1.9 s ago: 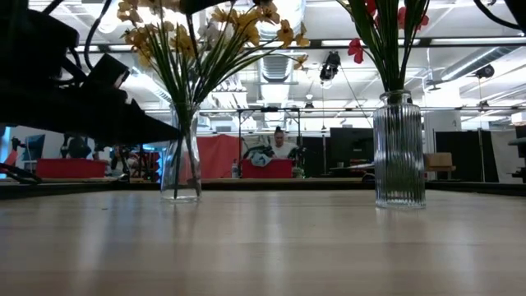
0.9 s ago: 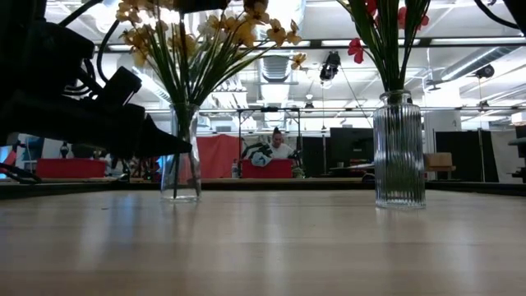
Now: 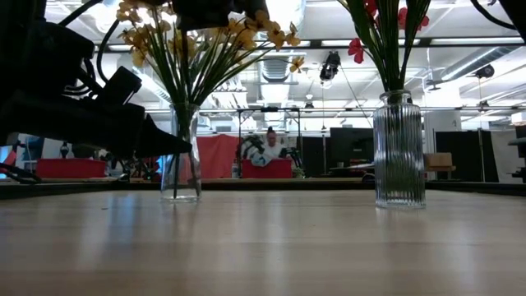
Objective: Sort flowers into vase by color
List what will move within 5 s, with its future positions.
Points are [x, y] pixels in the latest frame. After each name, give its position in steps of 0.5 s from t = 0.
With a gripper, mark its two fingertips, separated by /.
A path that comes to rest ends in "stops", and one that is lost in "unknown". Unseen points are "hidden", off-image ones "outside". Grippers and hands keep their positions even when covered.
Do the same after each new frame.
white flower stem: [184, 42] [186, 43] [187, 43] [190, 46] [192, 56] [192, 68] stops
robot's left gripper: [186, 150]/[191, 151] [185, 150]/[191, 151] [185, 150]/[191, 151] [185, 150]/[191, 151] [185, 150]/[191, 151] [185, 150]/[191, 151] [185, 151]/[191, 151] [185, 148]/[192, 148] [169, 137]/[173, 132] [149, 102]/[148, 90] outside
robot's right gripper: [184, 28]/[186, 28] [178, 12]/[194, 16] outside [192, 10]/[193, 10] [192, 35]/[192, 35] [197, 47]/[198, 47] [190, 31]/[199, 32] outside/[204, 2] outside outside outside

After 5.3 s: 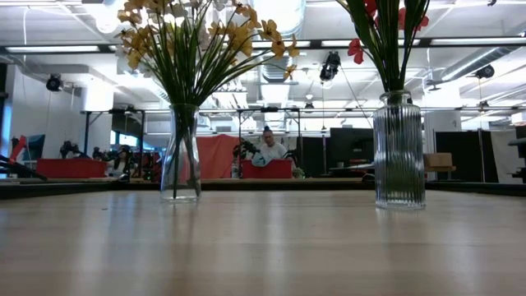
robot's left gripper: outside outside outside [29, 21]/[29, 21] [91, 63]/[91, 63] [90, 66]/[90, 66] [104, 63]/[104, 63] [125, 84]/[124, 84] stops
robot's right gripper: outside outside outside outside outside outside [466, 16]/[447, 24] [439, 46]/[430, 48] stops

